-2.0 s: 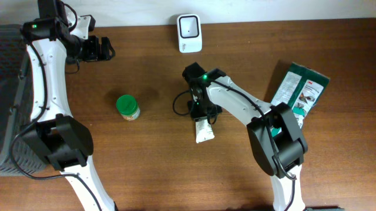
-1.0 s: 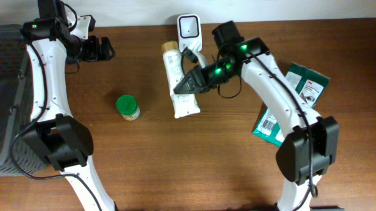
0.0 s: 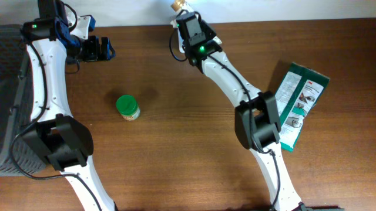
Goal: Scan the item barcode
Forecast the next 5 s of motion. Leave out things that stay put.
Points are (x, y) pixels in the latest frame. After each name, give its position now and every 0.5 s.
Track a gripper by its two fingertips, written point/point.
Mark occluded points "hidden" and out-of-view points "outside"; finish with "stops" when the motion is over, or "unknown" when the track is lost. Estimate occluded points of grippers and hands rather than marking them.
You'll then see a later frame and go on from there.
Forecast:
white tube with tan cap: (197, 23) (200, 28) (225, 44) (248, 77) (261, 102) stops
small jar with green lid: (128, 108) (128, 108) (128, 108) (128, 108) (128, 108) (128, 108) (128, 108) (128, 108) (127, 108) (181, 94) (191, 99)
robot's right gripper: (202, 29)/(203, 29) (207, 35)/(207, 34) (202, 27)/(202, 26) (244, 91)/(244, 91) (259, 111)/(271, 113) (183, 84)/(206, 75) (119, 105)/(137, 85) (119, 117)/(134, 96) (121, 114)/(130, 102) (174, 95)/(185, 87) (192, 108)/(206, 97)

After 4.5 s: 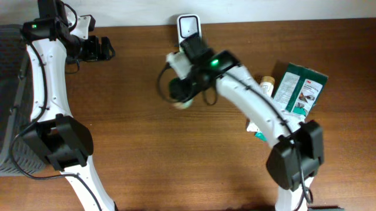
small jar with green lid: (181, 94) (191, 99) (201, 105) (201, 105) (201, 105) (199, 105) (198, 106) (198, 106) (200, 107) (198, 105) (197, 106)
robot's right gripper: (174, 95)/(185, 87) (192, 108)/(206, 97) (186, 92)/(208, 86) (187, 91)/(214, 94) (191, 101)/(215, 104) (194, 106)/(209, 98) (196, 117)/(201, 93) (184, 100)/(210, 95) (189, 104)/(208, 104) (188, 106)/(198, 95) (189, 114)/(198, 100)

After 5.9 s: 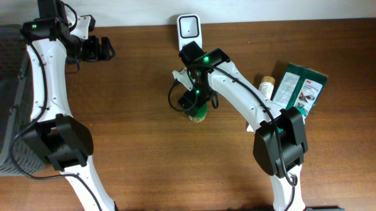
small jar with green lid: (197, 110) (197, 109) (197, 109) (197, 108) (195, 104) (187, 93) (180, 82) (190, 59) (190, 67) hidden hidden
robot's right gripper: (187, 113)/(204, 95) (188, 116)/(202, 96) (189, 113)/(200, 99) (183, 102)/(202, 89) (188, 113)/(209, 98) (191, 112)/(205, 102) (178, 101)/(190, 94) (198, 51)/(199, 53) (186, 64)/(199, 56) (187, 30)/(196, 15) (187, 17)/(193, 2)

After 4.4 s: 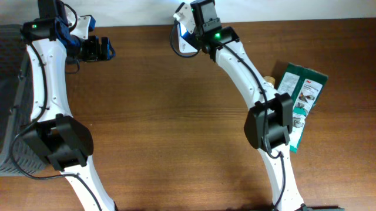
small jar with green lid: hidden hidden (188, 12) (176, 68) (219, 81) (240, 81) (253, 80) stops
robot's right gripper: (188, 33)/(198, 19) (187, 18)/(193, 3) (182, 20)/(188, 5) (164, 72)/(170, 60) (210, 89)/(219, 81) (239, 85)/(259, 74) (252, 52)/(281, 41) (277, 72)/(316, 65) (285, 78)/(327, 72) (291, 83)/(335, 78) (264, 124)/(297, 118)

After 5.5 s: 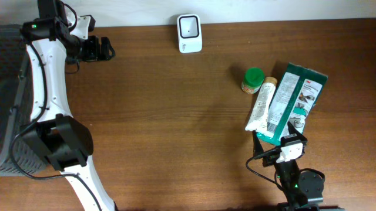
robot's left gripper: (84, 60)/(111, 55) (86, 50)/(116, 47) (94, 73)/(132, 80) (94, 116)/(131, 119) (98, 134)/(131, 138) (98, 134)/(131, 138) (99, 134)/(132, 138) (109, 131)/(141, 139) (77, 148)/(107, 134) stops

